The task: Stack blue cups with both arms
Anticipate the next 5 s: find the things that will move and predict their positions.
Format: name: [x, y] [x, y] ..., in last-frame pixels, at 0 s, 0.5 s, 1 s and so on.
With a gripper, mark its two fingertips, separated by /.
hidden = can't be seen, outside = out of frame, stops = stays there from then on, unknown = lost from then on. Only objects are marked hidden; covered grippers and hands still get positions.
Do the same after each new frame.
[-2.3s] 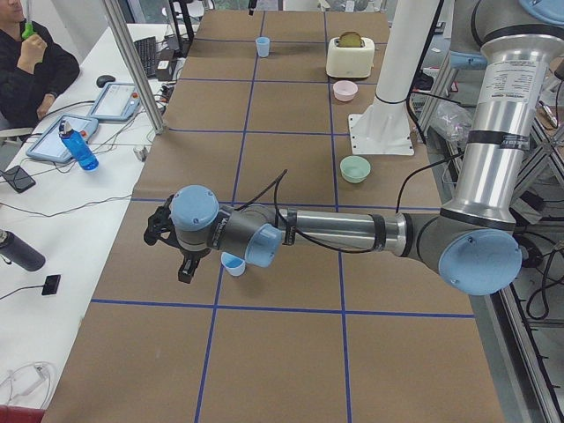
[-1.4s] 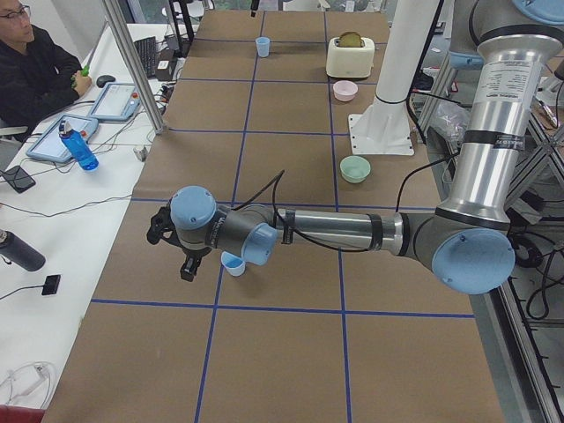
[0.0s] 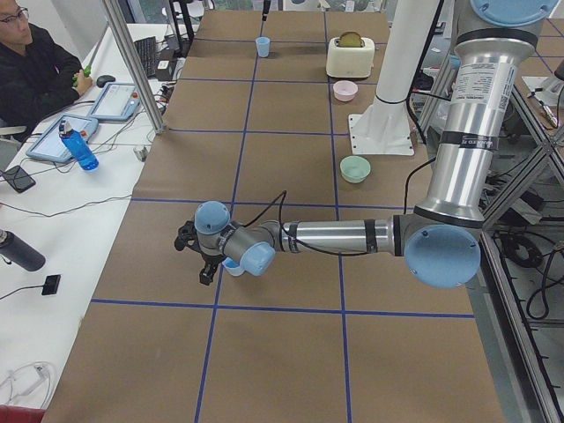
light blue cup: [234, 263] [234, 263] [234, 263] [234, 263] [233, 250] hidden hidden hidden [254, 110] [257, 111] [260, 112]
robot's left gripper: [209, 280]/[221, 256] [218, 281]/[230, 257] [223, 281]/[234, 259] [227, 277]/[235, 264] [228, 252]/[229, 251] [223, 193]/[224, 192] [239, 155]/[240, 155] [253, 133]/[253, 132] [256, 122]/[256, 121] [257, 119]/[257, 118] [261, 119]/[261, 119]
robot's right gripper: [263, 21]/[263, 16] [263, 21]/[263, 16] [263, 21]/[263, 16] [262, 21]/[262, 16] [262, 25]/[262, 20] [261, 32]/[261, 25] [259, 36]/[259, 30] [260, 40]/[259, 33] [262, 40]/[262, 33] [262, 43]/[262, 38] [256, 45]/[256, 45]

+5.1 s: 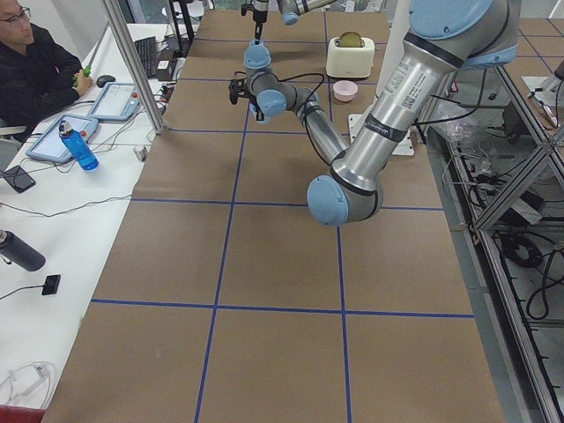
light blue cup: [261, 112] [267, 114] [271, 117] [271, 120] stops
light blue cup: [256, 48] [244, 42] [234, 37] [228, 34] [225, 32] [223, 31] [220, 30] [225, 43] [233, 57] [241, 72] [254, 88]
robot's left gripper: [263, 119]/[263, 119] [270, 121]/[270, 121] [270, 125]/[270, 125] [271, 129]/[271, 129] [272, 130]/[272, 129] [272, 130]/[272, 128] [267, 124]/[269, 109] [224, 135]/[229, 114] [182, 172]/[192, 148] [151, 222]/[166, 194] [145, 245]/[162, 216]
robot's right gripper: [255, 45]/[255, 44] [242, 37]/[242, 37] [231, 32]/[231, 32] [226, 29]/[226, 29] [226, 28]/[226, 27] [225, 27]/[226, 27] [222, 26]/[222, 26] [224, 43]/[224, 42] [233, 60]/[234, 60] [253, 75]/[253, 74] [266, 90]/[266, 89]

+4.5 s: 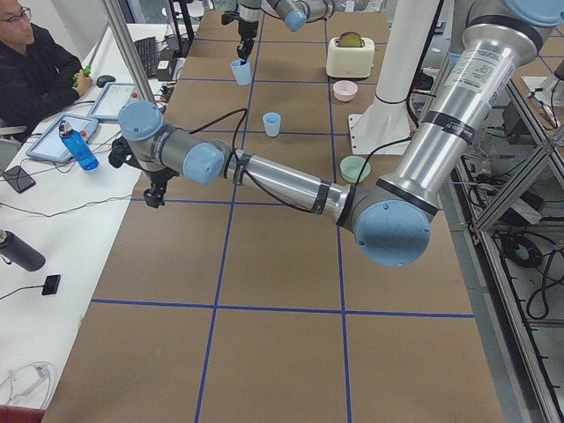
light blue cup: [241, 72] [254, 88] [266, 103] [267, 107] [268, 110] [270, 114] [271, 120] stops
robot's left gripper: [150, 223]/[166, 195] [145, 246]/[162, 216] [148, 252]/[165, 222] [149, 253]/[166, 223] [150, 254]/[166, 225] [150, 255]/[167, 225] [151, 256]/[168, 226] [156, 263]/[173, 234] [164, 274]/[183, 244] [196, 286]/[216, 258] [225, 290]/[243, 261]
robot's right gripper: [254, 75]/[254, 75] [266, 90]/[266, 90] [266, 98]/[266, 98] [268, 101]/[268, 101] [268, 104]/[269, 103] [267, 105]/[268, 103] [257, 92]/[259, 81] [239, 50]/[238, 39] [243, 23]/[241, 14] [256, 5]/outside [264, 1]/outside

